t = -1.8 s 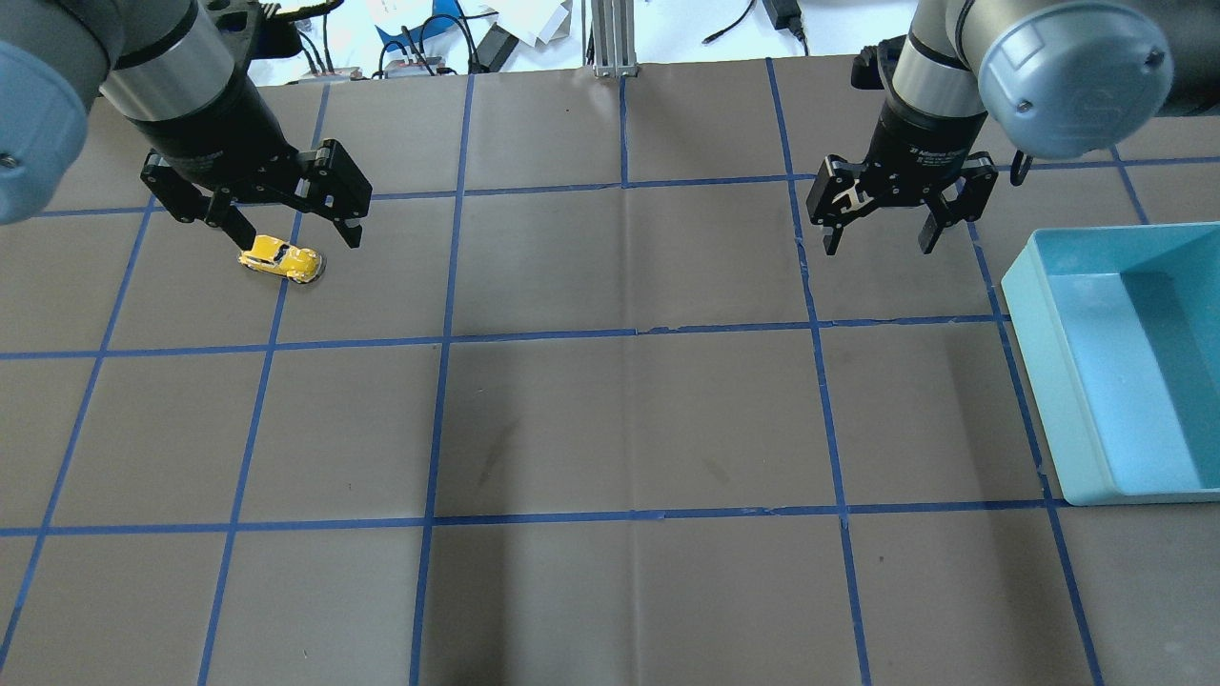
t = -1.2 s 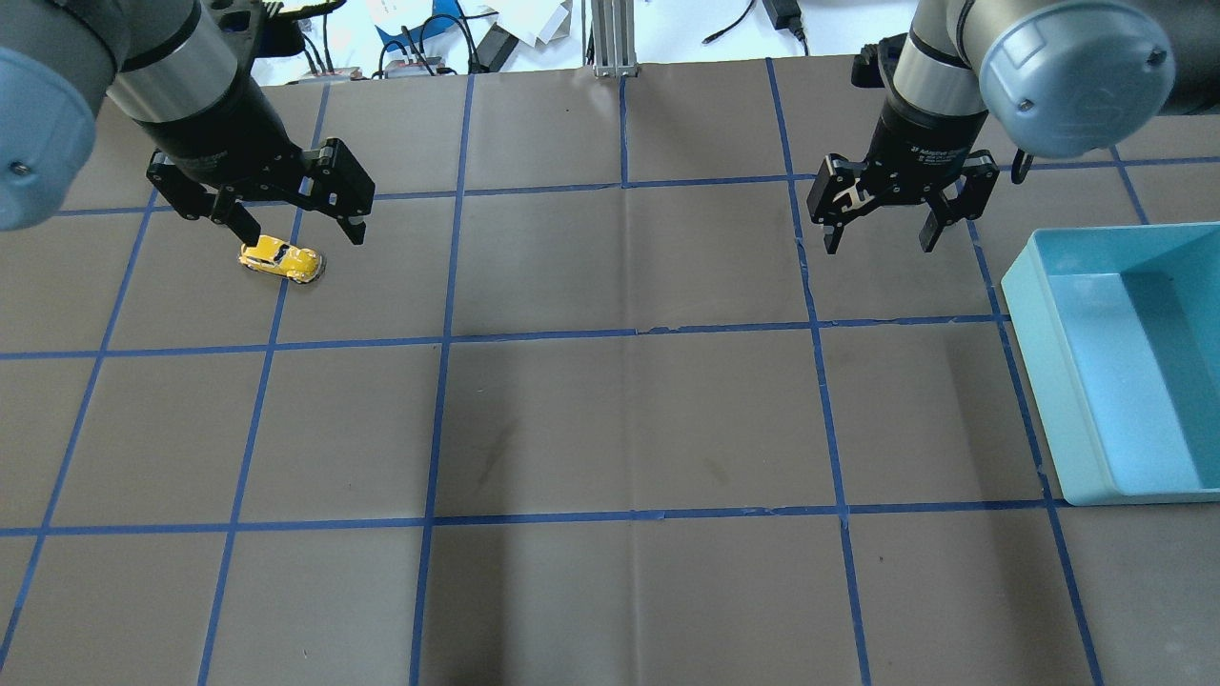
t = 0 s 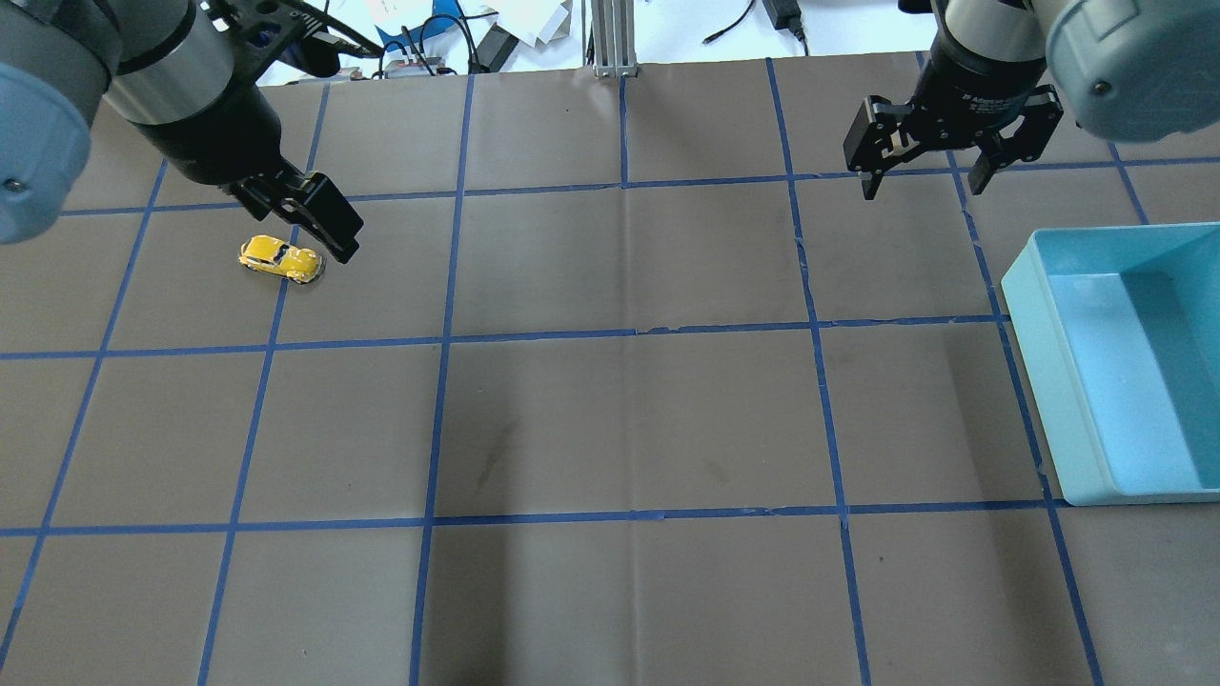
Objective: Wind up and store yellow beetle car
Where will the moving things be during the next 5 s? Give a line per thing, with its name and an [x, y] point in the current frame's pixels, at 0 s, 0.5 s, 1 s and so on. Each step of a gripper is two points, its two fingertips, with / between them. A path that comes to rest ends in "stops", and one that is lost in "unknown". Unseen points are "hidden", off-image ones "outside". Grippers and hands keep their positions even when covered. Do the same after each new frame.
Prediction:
robot's left gripper: [277, 204]/[346, 251] [295, 179]/[330, 253] [303, 168]/[313, 251] [264, 165]/[263, 247] [240, 167]/[229, 245] [247, 172]/[227, 244] [222, 182]/[195, 251] [218, 184]/[191, 250] [218, 183]/[191, 249] [230, 187]/[202, 250] [242, 191]/[215, 250]
robot's right gripper: [875, 193]/[975, 189] [877, 207]/[977, 203] [874, 204]/[974, 199] [871, 203]/[970, 199] [870, 204]/[969, 201] [868, 210]/[966, 206] [851, 223]/[947, 222] [839, 232]/[935, 234] stops

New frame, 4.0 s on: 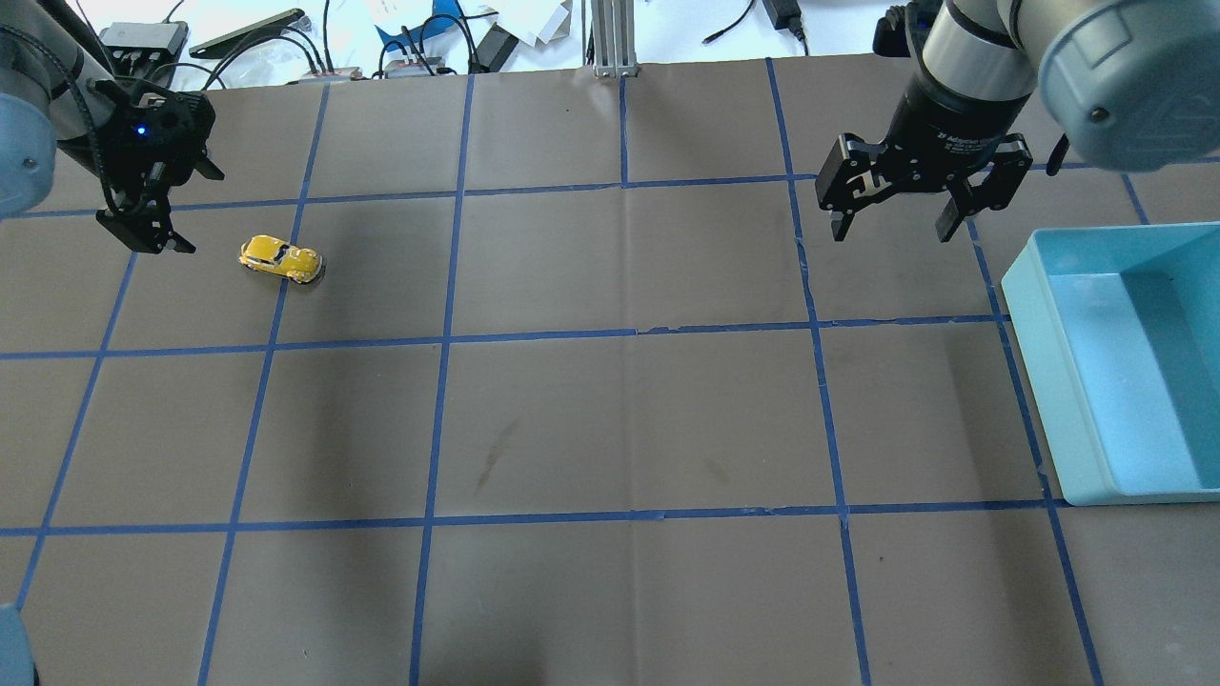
robot's left gripper: [217, 184]/[191, 250] [229, 186]/[201, 249] [241, 190]/[214, 250] [253, 197]/[227, 254] [264, 204]/[237, 259] [271, 213]/[244, 266] [273, 219]/[247, 271] [285, 219]/[261, 271] [290, 227]/[266, 278] [292, 231]/[268, 282] [293, 239]/[273, 283]

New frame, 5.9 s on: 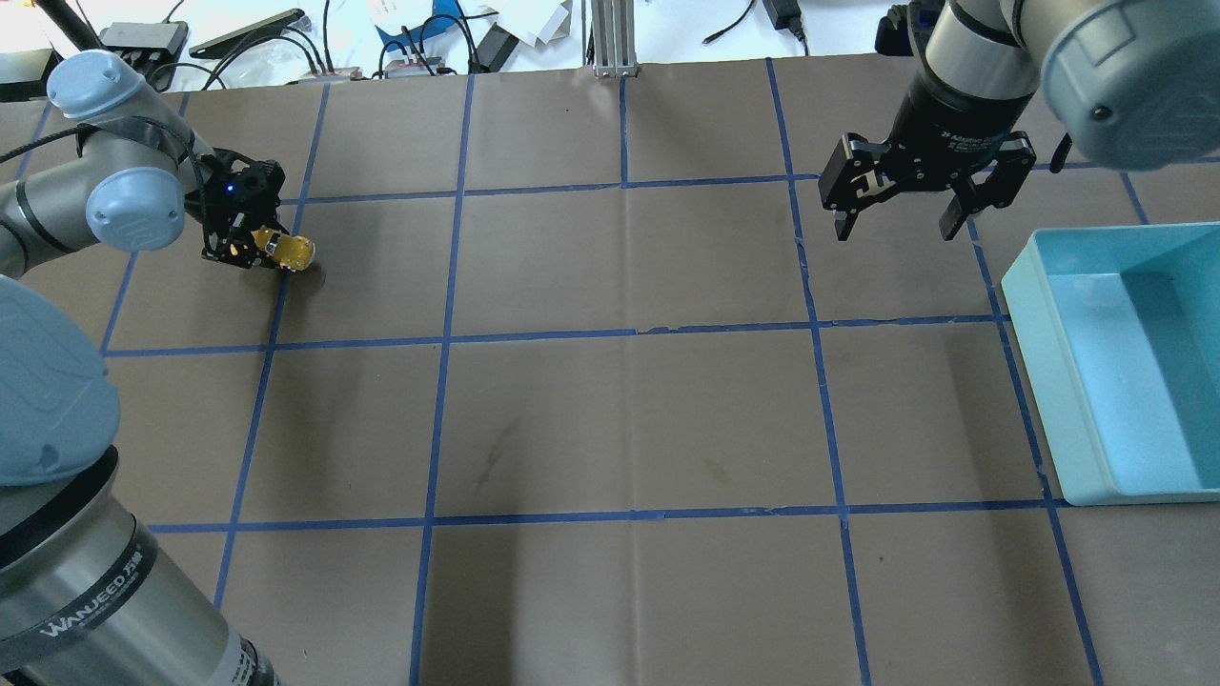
yellow beetle toy car: [274, 248] [295, 245] [316, 243] [341, 239] [389, 240] [410, 254] [418, 258] stops
robot's left gripper: [283, 239]/[271, 266] [289, 236]/[277, 262] [316, 235]/[305, 262] [354, 231]/[344, 258] [393, 229]/[382, 256] [413, 242]/[401, 269] [422, 246]/[412, 274] stops

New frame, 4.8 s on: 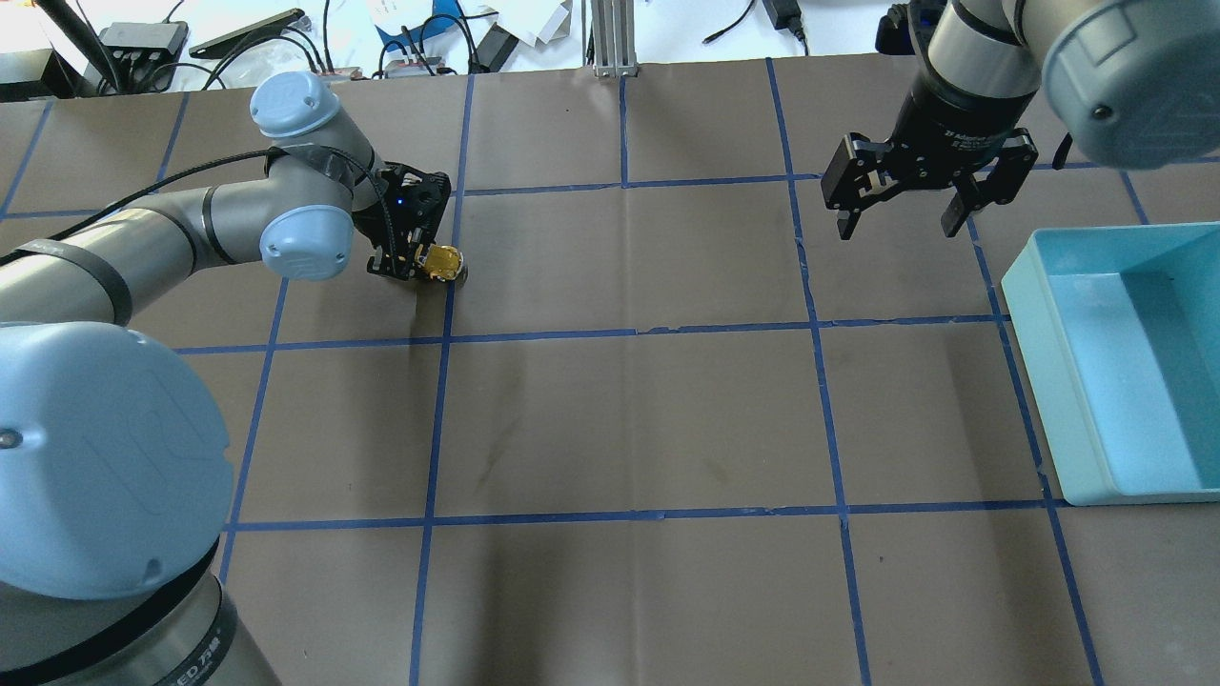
yellow beetle toy car: [427, 261] [427, 261] [427, 261] [426, 261] [423, 261] [419, 261] [418, 260] [414, 259] [403, 259] [394, 258] [386, 257]
robot's left gripper: [430, 249]/[421, 276] [430, 250]/[421, 277] [430, 251]/[420, 278] [429, 251]/[418, 278] [427, 250]/[417, 277] [425, 249]/[414, 276] [424, 250]/[413, 276] [419, 249]/[408, 275] [412, 249]/[400, 275] [404, 249]/[392, 275] [395, 249]/[383, 275]

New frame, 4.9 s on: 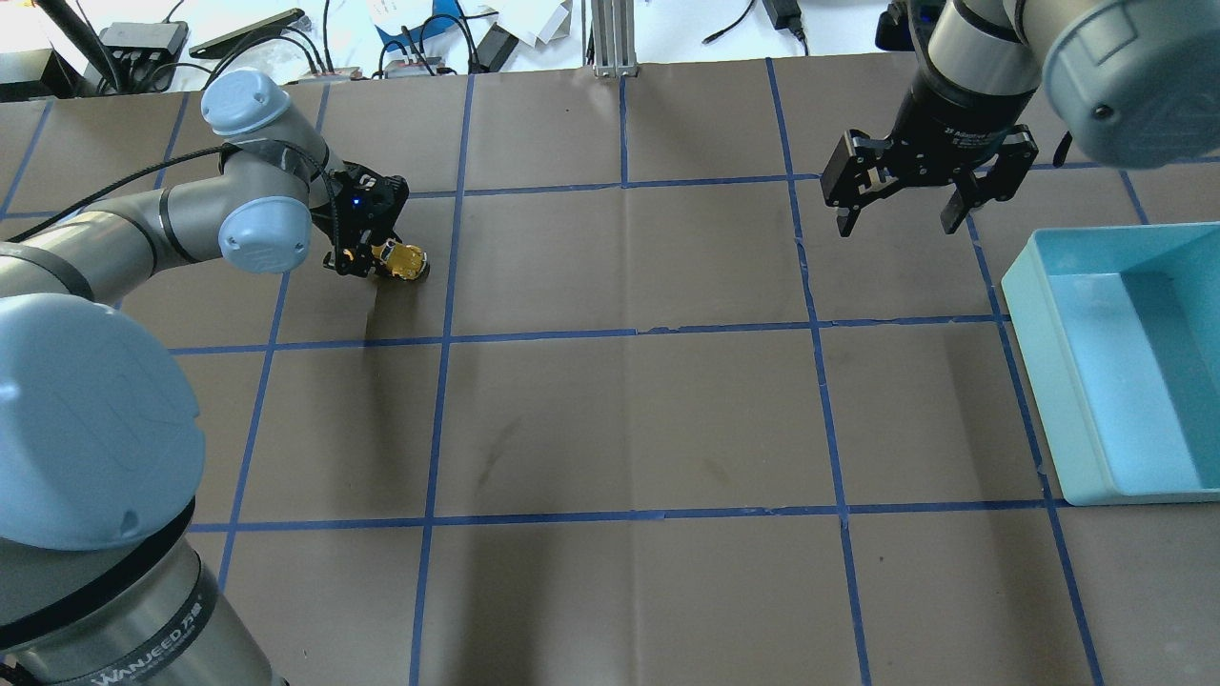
yellow beetle toy car: [387, 257] [379, 257] [372, 257] [363, 257] [350, 256] [342, 255] [337, 255] [355, 262] [383, 272] [425, 286] [470, 301]
robot's left gripper: [397, 249]/[385, 275] [386, 249]/[373, 275] [378, 249]/[364, 275] [368, 250]/[354, 276] [357, 249]/[343, 274] [349, 247]/[333, 272] [343, 246]/[327, 273] [344, 231]/[314, 281] stops

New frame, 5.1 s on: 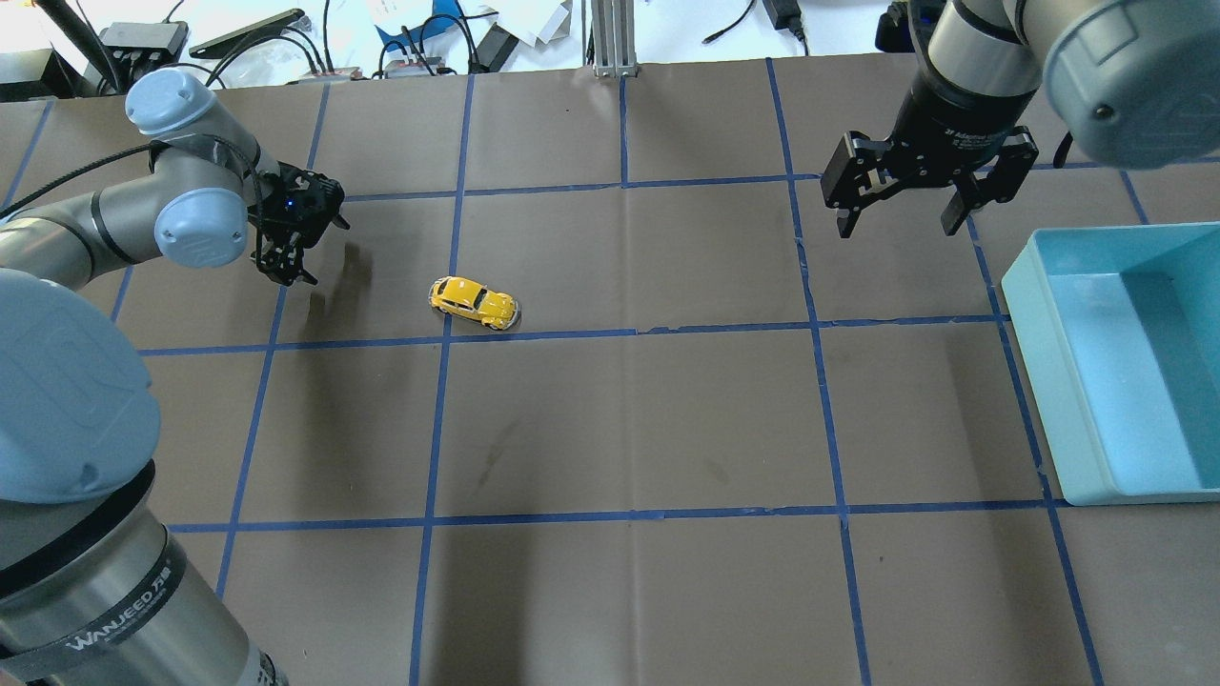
yellow beetle toy car: [475, 303] [518, 318] [562, 333] [609, 348] [651, 361] [666, 366] [679, 370] stops
robot's left gripper: [343, 231]/[314, 281] [344, 232]/[314, 282] [344, 232]/[314, 282] [343, 231]/[314, 281] [342, 230]/[313, 280] [338, 227]/[313, 279] [324, 213]/[310, 268] [303, 192]/[305, 247] [264, 156]/[290, 207] [202, 143]/[264, 171] [167, 176]/[250, 169]
robot's right gripper: [846, 229]/[943, 228] [846, 229]/[943, 228] [846, 229]/[943, 227] [846, 229]/[942, 228] [846, 229]/[942, 227] [847, 228]/[944, 226] [857, 229]/[955, 225] [853, 229]/[950, 225] [834, 240]/[930, 232] [770, 280]/[855, 253] [697, 326]/[760, 284]

